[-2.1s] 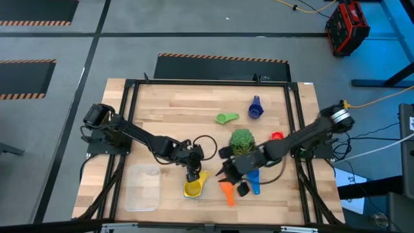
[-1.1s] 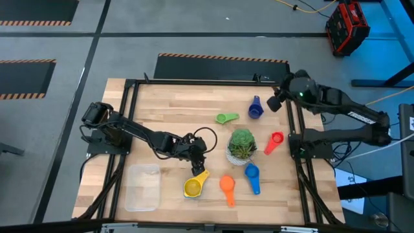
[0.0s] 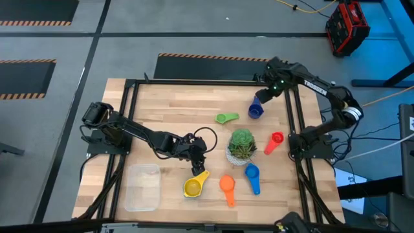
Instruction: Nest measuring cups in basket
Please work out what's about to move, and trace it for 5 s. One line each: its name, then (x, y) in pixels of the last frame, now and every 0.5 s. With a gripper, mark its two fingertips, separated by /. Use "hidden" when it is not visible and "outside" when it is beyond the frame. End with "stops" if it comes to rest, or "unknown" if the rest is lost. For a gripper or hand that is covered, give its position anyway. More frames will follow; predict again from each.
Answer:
dark blue measuring cup: (256, 109) (256, 109) (256, 109) (256, 109) (254, 110) (254, 110) (254, 110) (250, 104) (244, 78) (234, 85) (225, 91)
robot's left gripper: (205, 154)/(206, 158) (205, 154)/(206, 158) (205, 154)/(206, 158) (205, 154)/(206, 158) (205, 154)/(206, 158) (205, 154)/(206, 158) (205, 154)/(206, 158) (206, 149)/(208, 153) (219, 124)/(221, 127) (223, 95)/(226, 98) (219, 82)/(222, 84)
robot's right gripper: (264, 99)/(267, 97) (262, 104)/(265, 103) (261, 107)/(264, 106) (261, 107)/(264, 106) (260, 104)/(263, 103) (258, 111)/(261, 109) (257, 110)/(259, 110) (254, 104)/(254, 104) (246, 79)/(247, 79) (234, 85)/(234, 84) (228, 91)/(228, 90)

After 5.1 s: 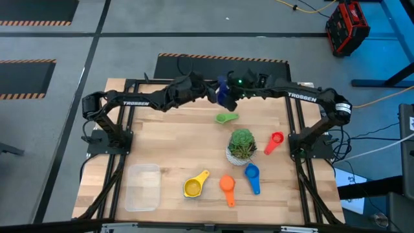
dark blue measuring cup: (223, 93) (223, 91) (222, 91) (222, 90) (221, 90) (220, 92) (216, 91) (217, 97) (212, 133) (204, 175) (197, 190)
robot's left gripper: (219, 81)/(221, 83) (218, 80)/(221, 82) (217, 79)/(220, 81) (217, 79)/(220, 80) (217, 80)/(220, 81) (218, 80)/(220, 81) (219, 81)/(220, 81) (222, 85)/(222, 85) (226, 126)/(226, 126) (215, 171)/(215, 171) (210, 186)/(210, 187)
robot's right gripper: (227, 92)/(227, 92) (228, 90)/(228, 90) (227, 89)/(227, 89) (224, 90)/(225, 90) (226, 88)/(226, 88) (223, 90)/(223, 90) (222, 91)/(223, 90) (228, 91)/(231, 85) (257, 98)/(260, 92) (261, 114)/(263, 108) (259, 116)/(260, 110)

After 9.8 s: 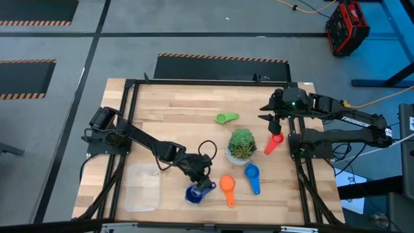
robot's left gripper: (210, 185)/(212, 187) (214, 177)/(215, 180) (224, 175)/(224, 179) (207, 167)/(208, 171) (197, 159)/(198, 164) (195, 159)/(197, 164) (197, 160)/(199, 164) (198, 164)/(200, 169) (199, 168)/(201, 172) (200, 171)/(202, 175) (200, 171)/(202, 176)
robot's right gripper: (259, 116)/(260, 110) (257, 118)/(258, 111) (256, 118)/(257, 112) (252, 139)/(249, 131) (238, 168)/(233, 161) (227, 186)/(222, 179) (222, 204)/(218, 196) (216, 214)/(212, 207) (214, 206)/(212, 199) (209, 194)/(208, 187) (208, 191)/(207, 184)

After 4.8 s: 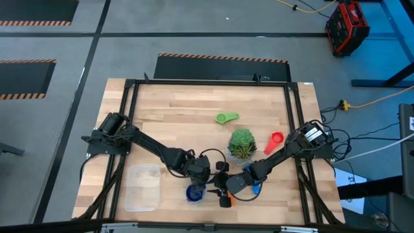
robot's right gripper: (207, 191)/(207, 184) (211, 198)/(210, 191) (229, 218)/(226, 210) (235, 224)/(230, 217) (233, 223)/(228, 214) (232, 223)/(225, 209) (239, 224)/(237, 212) (237, 214)/(240, 201) (238, 206)/(241, 194) (237, 204)/(240, 192) (232, 191)/(234, 178)

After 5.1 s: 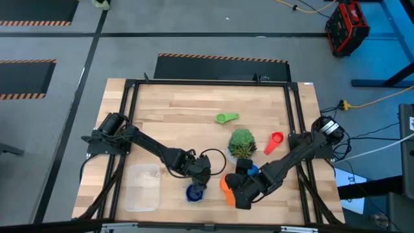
orange measuring cup: (228, 188) (228, 188) (228, 188) (227, 188) (227, 188) (227, 188) (226, 188) (227, 188) (224, 191) (217, 197) (210, 203)
robot's left gripper: (202, 171)/(203, 175) (203, 171)/(204, 176) (203, 171)/(204, 176) (203, 171)/(204, 176) (203, 170)/(204, 175) (201, 169)/(203, 174) (200, 171)/(201, 176) (200, 171)/(201, 176) (199, 172)/(200, 178) (191, 191)/(190, 197) (198, 210)/(196, 217)
robot's right gripper: (232, 191)/(233, 178) (230, 189)/(229, 176) (229, 187)/(227, 174) (227, 188)/(226, 172) (226, 191)/(224, 175) (225, 189)/(224, 174) (227, 190)/(225, 175) (227, 189)/(225, 176) (228, 198)/(226, 184) (226, 208)/(222, 193) (212, 208)/(209, 195)

